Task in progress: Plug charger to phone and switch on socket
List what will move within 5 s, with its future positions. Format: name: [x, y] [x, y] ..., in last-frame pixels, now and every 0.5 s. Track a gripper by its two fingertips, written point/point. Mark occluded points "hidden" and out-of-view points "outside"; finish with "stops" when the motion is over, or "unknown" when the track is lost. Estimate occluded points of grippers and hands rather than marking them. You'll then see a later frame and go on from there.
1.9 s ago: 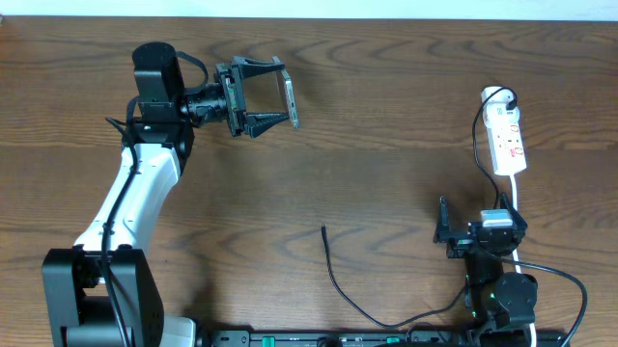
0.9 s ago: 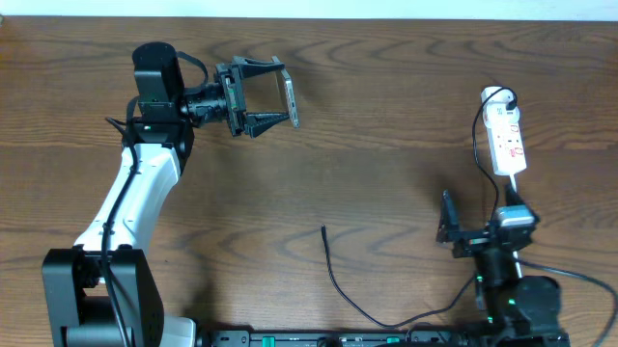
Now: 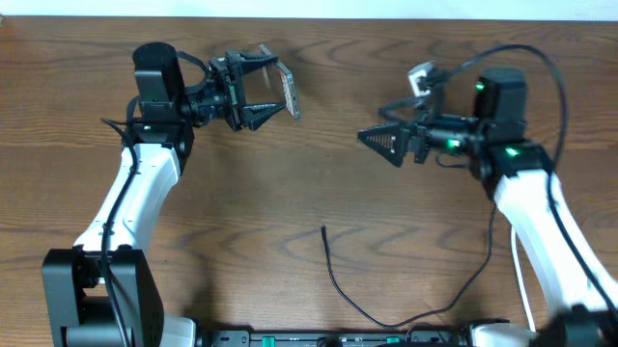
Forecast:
Galaxy smartphone: [280, 83] [258, 120] [269, 130] [294, 130] [310, 130] [312, 130] [313, 129] [316, 130] [320, 131] [338, 120] [357, 109]
robot's left gripper: [281, 99]/[276, 62] [255, 133]/[257, 99] [263, 141]/[270, 109] [284, 143]/[292, 111] [301, 143]/[306, 109] [305, 144]/[308, 109] [307, 145]/[310, 110] [310, 144]/[314, 109] [312, 145]/[316, 110] [313, 149]/[317, 105] [307, 146]/[310, 101]
robot's right gripper: [360, 135]/[377, 114] [349, 136]/[362, 130] [309, 146]/[330, 132] [300, 138]/[328, 128] [301, 136]/[326, 129] [304, 134]/[326, 128] [301, 136]/[320, 130] [306, 134]/[316, 132] [315, 132]/[315, 132] [315, 132]/[316, 132] [360, 108]/[361, 109]

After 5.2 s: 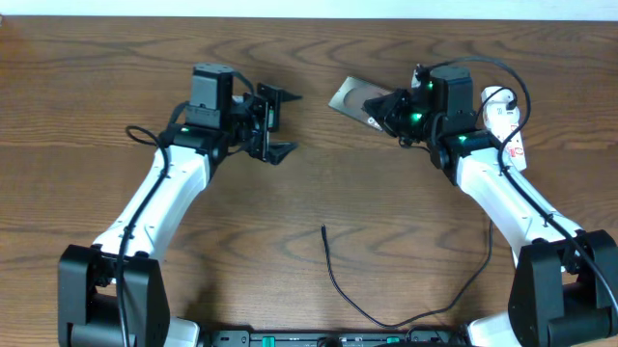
Galaxy smartphone: [364, 104] [330, 95] [309, 95] [298, 96] [291, 98] [287, 99] [286, 98] [286, 97] [256, 93] [225, 100] [194, 108]
robot's left gripper: [294, 140]/[299, 96] [272, 116]/[280, 76] [277, 108]/[280, 66] [279, 101]/[279, 59] [279, 96]/[279, 64] [279, 87]/[279, 74] [279, 82]/[279, 80] [275, 81]/[275, 79] [217, 72]/[217, 70] [167, 79]/[167, 78] [168, 82]/[168, 81]
robot's right gripper: [366, 104]/[366, 104] [336, 98]/[336, 99] [319, 92]/[319, 92] [303, 99]/[303, 100] [295, 99]/[295, 100] [290, 101]/[290, 102] [290, 100]/[290, 101] [286, 87]/[285, 119] [287, 79]/[291, 121] [295, 98]/[318, 116] [301, 195]/[345, 196]

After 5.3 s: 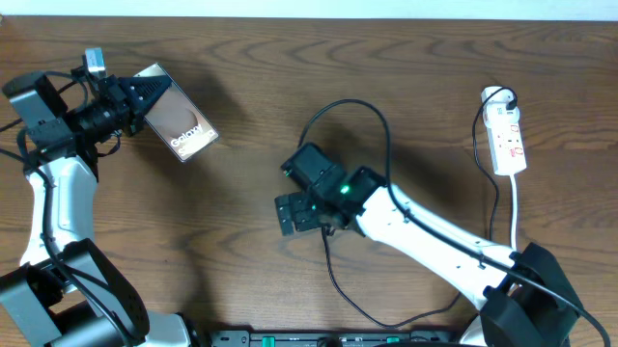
Galaxy smartphone: [176, 113] [176, 113] [176, 113] [176, 113] [176, 113] [176, 113] [176, 113] [176, 113] [192, 110] [210, 105] [219, 97]
black charger cable: [467, 284] [467, 284] [467, 284] [466, 284] [463, 283] [455, 278] [443, 268] [432, 266] [418, 263] [410, 259] [409, 255]
robot's left gripper: [168, 82]/[168, 81] [168, 82]/[168, 81] [168, 82]/[168, 81] [168, 82]/[168, 81] [168, 82]/[168, 81] [168, 82]/[168, 81] [168, 82]/[168, 81] [168, 82]/[168, 81] [181, 82]/[181, 81] [216, 70]/[216, 70] [220, 65]/[220, 65]
robot's right gripper: [283, 218]/[328, 208] [291, 234]/[332, 231] [303, 239]/[329, 239] [312, 240]/[320, 240] [320, 239]/[320, 239] [293, 217]/[293, 217] [316, 162]/[316, 162] [292, 173]/[292, 173] [264, 188]/[264, 188] [258, 176]/[258, 176] [257, 172]/[257, 172]

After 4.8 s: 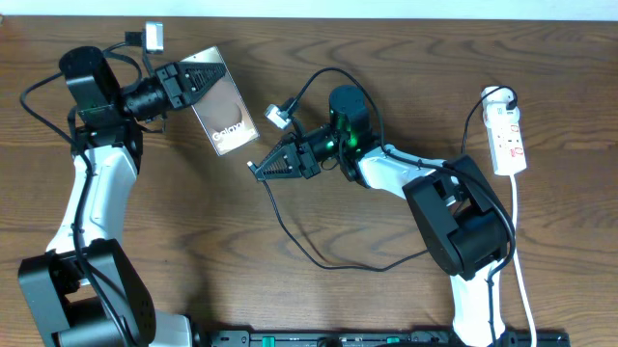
Galaxy smartphone: [219, 101] [218, 91] [218, 81] [229, 82] [229, 84] [230, 87] [233, 87] [236, 87] [236, 86] [231, 86] [227, 87]
robot's left gripper: [221, 68]/[222, 68] [217, 58]/[217, 57] [220, 47]/[220, 47] [229, 49]/[230, 48] [232, 52]/[232, 52] [233, 54]/[233, 54] [238, 54]/[239, 54] [241, 55]/[241, 55] [240, 53]/[240, 53] [227, 51]/[227, 51] [229, 55]/[230, 54]
robot's right gripper: [257, 175]/[257, 175] [258, 163]/[258, 163] [262, 150]/[262, 150] stops

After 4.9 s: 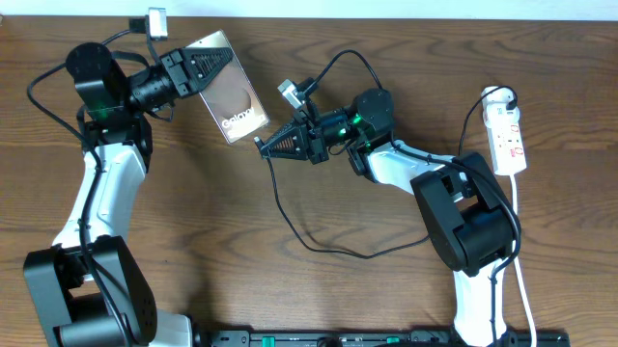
Galaxy smartphone: [226, 87] [229, 87] [232, 87] [235, 87] [235, 86] [235, 86] [235, 86] [235, 85] stops
robot's left gripper: [229, 54]/[229, 54] [230, 56]/[230, 56] [238, 55]/[239, 54] [238, 53]/[238, 53] [237, 53]/[238, 52] [237, 53]/[238, 52] [237, 53]/[238, 53] [237, 52]/[237, 52] [238, 51]/[238, 51] [243, 51]/[244, 51] [244, 52]/[244, 52]

